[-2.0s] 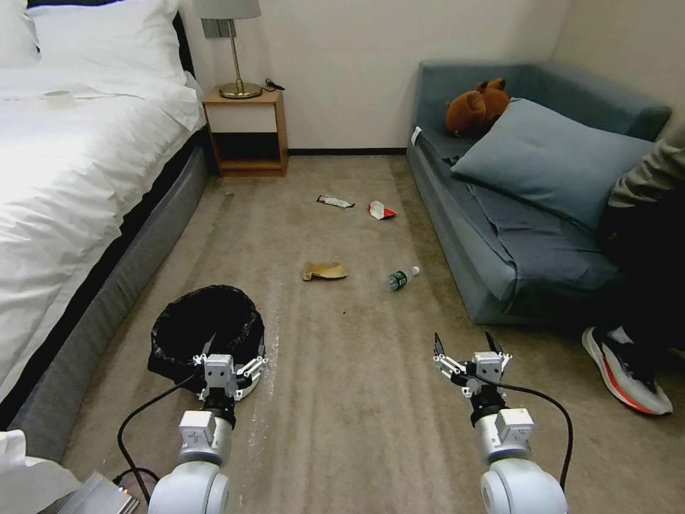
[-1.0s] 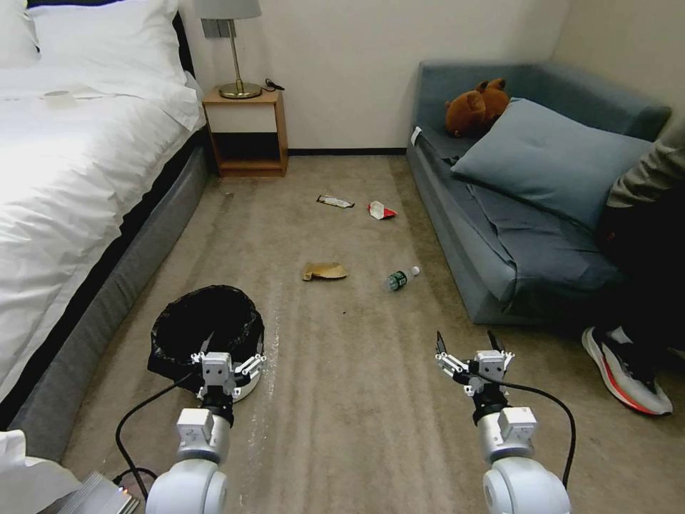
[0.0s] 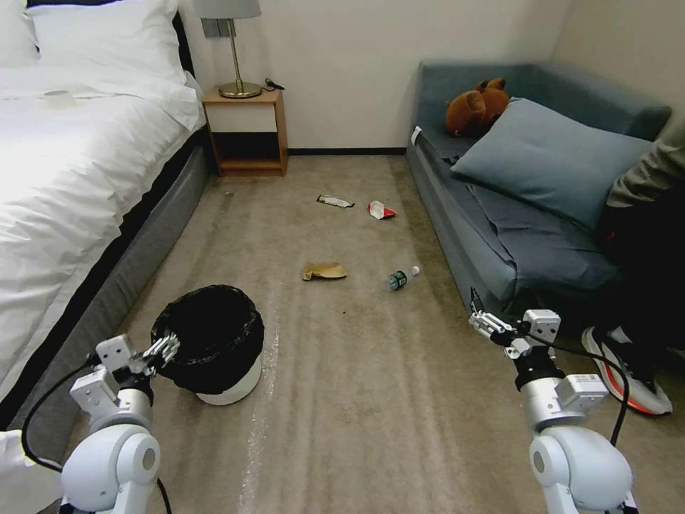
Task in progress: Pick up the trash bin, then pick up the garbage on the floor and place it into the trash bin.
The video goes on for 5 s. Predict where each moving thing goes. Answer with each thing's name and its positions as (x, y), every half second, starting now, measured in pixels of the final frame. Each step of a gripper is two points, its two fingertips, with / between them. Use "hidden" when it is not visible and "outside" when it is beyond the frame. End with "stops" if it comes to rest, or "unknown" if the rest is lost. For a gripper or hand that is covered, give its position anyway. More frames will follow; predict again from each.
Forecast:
robot's left gripper: (120, 345)/(172, 326) (123, 368)/(163, 333) (142, 370)/(178, 338) (153, 371)/(176, 349) (167, 362)/(171, 358) (160, 361)/(161, 360) (146, 354)/(146, 353) (138, 338)/(139, 338) (136, 347)/(137, 346) stops
robot's right gripper: (527, 289)/(474, 289) (516, 293)/(463, 295) (513, 297)/(460, 302) (491, 298)/(440, 308) (488, 297)/(437, 308) (494, 291)/(442, 300) (500, 295)/(449, 298) (503, 310)/(452, 312) stops

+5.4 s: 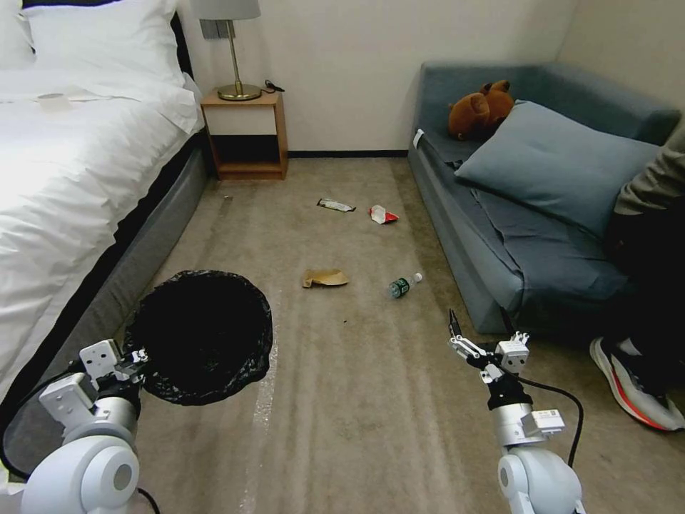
clear plastic bottle with green label: (404, 286) (405, 293) (406, 301) (409, 311) (412, 321) (413, 336) (416, 351) (419, 367) (422, 382) (424, 387) (425, 389)
crumpled brown paper bag: (324, 278) (324, 285) (324, 292) (324, 303) (324, 313) (323, 326) (321, 339) (320, 355) (318, 369) (319, 373) (319, 375)
robot's right gripper: (501, 310)/(451, 312) (502, 310)/(452, 313) (501, 307)/(451, 311) (499, 309)/(450, 313) (498, 310)/(450, 314) (498, 312)/(450, 316) (499, 313)/(450, 317) (498, 312)/(449, 316) (496, 313)/(448, 317) (496, 309)/(448, 310) (463, 341)/(423, 330)

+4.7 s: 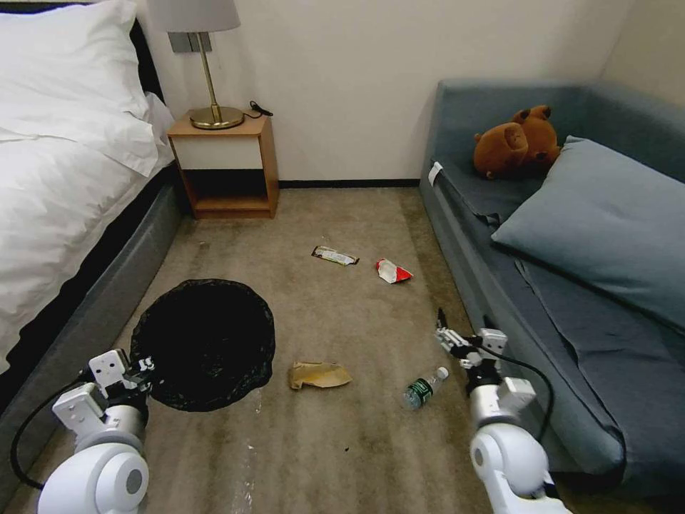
clear plastic bottle with green label: (425, 389) (425, 389) (425, 389) (425, 389) (425, 389) (425, 388) (425, 388) (424, 385) (426, 381) (418, 307) (365, 264)
robot's right gripper: (487, 316)/(442, 310) (456, 357)/(417, 343) (437, 378)/(399, 363) (432, 389)/(396, 373) (435, 393)/(402, 375) (435, 400)/(404, 381) (434, 403)/(409, 388) (426, 397)/(416, 392) (426, 391)/(419, 387) (428, 314)/(420, 312) (372, 261)/(362, 262)

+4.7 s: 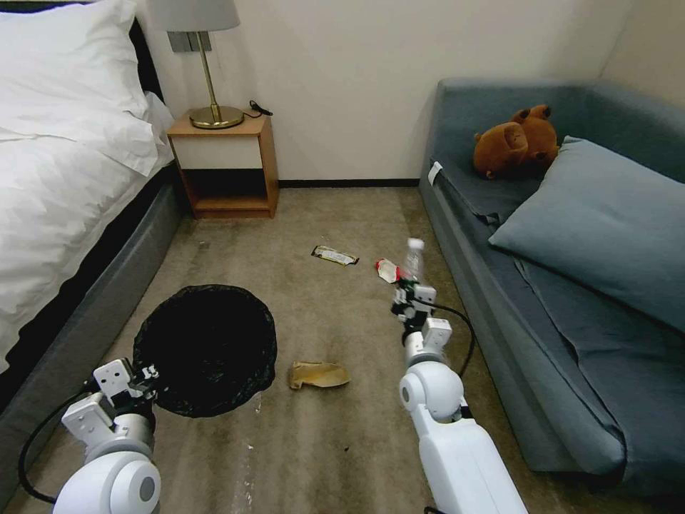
trash bin with black liner: (204, 351) (211, 350) (218, 351) (225, 352) (231, 352) (231, 353) (228, 349) (225, 342) (223, 334) stops
clear plastic bottle with green label: (411, 274) (334, 258) (295, 275) (256, 292) (227, 314) (236, 349) (238, 364) (238, 365) (238, 359) stops
robot's left gripper: (148, 361)/(148, 361) (154, 360)/(154, 359) (167, 361)/(167, 360) (176, 360)/(177, 360) (180, 362)/(180, 362) (180, 363)/(180, 362) (178, 361)/(179, 360) (170, 348)/(171, 347) (171, 343)/(171, 343) stops
robot's right gripper: (414, 284)/(404, 282) (341, 262)/(330, 264) (259, 276)/(248, 281) (228, 300)/(217, 306) (231, 313)/(219, 321) (245, 306)/(208, 330) (256, 296)/(212, 323) (303, 269)/(258, 288) (373, 268)/(332, 280) (382, 296)/(343, 309) (378, 312)/(342, 324)

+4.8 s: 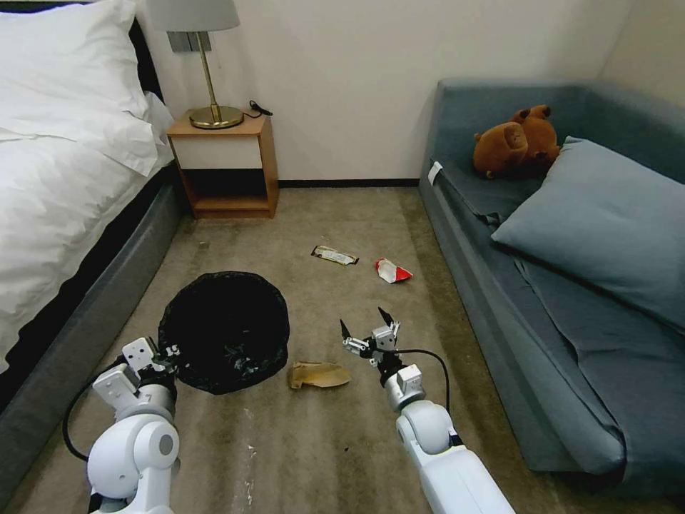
trash bin with black liner: (224, 333) (218, 333) (213, 332) (207, 333) (204, 331) (201, 329) (198, 327) (198, 327) (199, 327) (203, 327) (212, 326)
clear plastic bottle with green label: (239, 357) (233, 357) (227, 357) (221, 358) (217, 357) (214, 354) (212, 352) (211, 351) (212, 351) (216, 352) (226, 353)
crumpled brown paper bag: (319, 375) (319, 375) (319, 375) (319, 375) (319, 375) (319, 375) (319, 375) (318, 374) (319, 367) (326, 353) (356, 320)
robot's left gripper: (172, 343)/(173, 342) (170, 340)/(171, 339) (159, 341)/(160, 341) (153, 347)/(153, 346) (152, 343)/(153, 343) (147, 344)/(147, 343) (141, 342)/(142, 342) (141, 340)/(142, 340) (143, 341)/(144, 341) (147, 342)/(148, 341) (159, 340)/(160, 340)
robot's right gripper: (378, 310)/(341, 323) (364, 310)/(330, 329) (334, 326)/(311, 356) (323, 347)/(312, 381) (321, 350)/(312, 384) (317, 358)/(307, 391) (320, 362)/(310, 393) (320, 367)/(314, 382) (318, 373)/(318, 373) (327, 358)/(327, 359) (358, 325)/(358, 325)

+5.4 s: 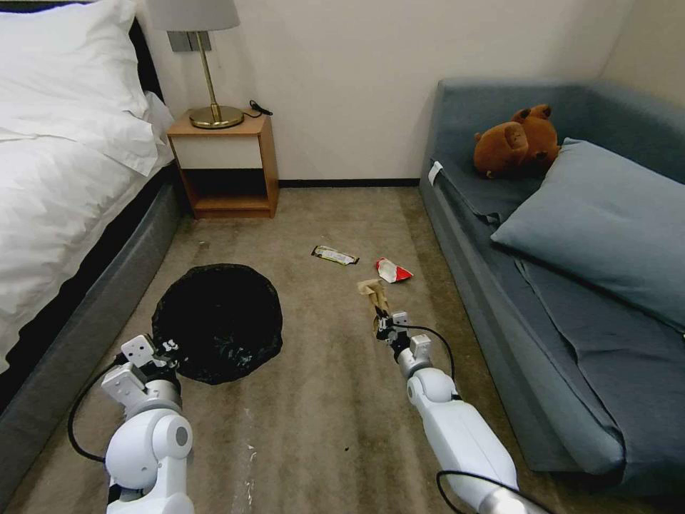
crumpled brown paper bag: (377, 304) (385, 295) (358, 264) (259, 251) (213, 274) (219, 296) (234, 295) (232, 323) (229, 335) (225, 335) (230, 334)
robot's left gripper: (166, 337)/(166, 337) (173, 337)/(174, 336) (173, 336)/(174, 336) (175, 337)/(175, 337) (177, 340)/(178, 340) (177, 339)/(177, 338) (177, 337)/(177, 336) stops
robot's right gripper: (376, 309)/(376, 310) (386, 307)/(386, 307) (362, 269)/(362, 269) (261, 254)/(261, 254) (213, 288)/(213, 288) (219, 299)/(210, 305) (232, 292)/(199, 312) (241, 293)/(198, 320) (249, 283)/(208, 312) (334, 247)/(290, 258) (407, 285)/(364, 283)

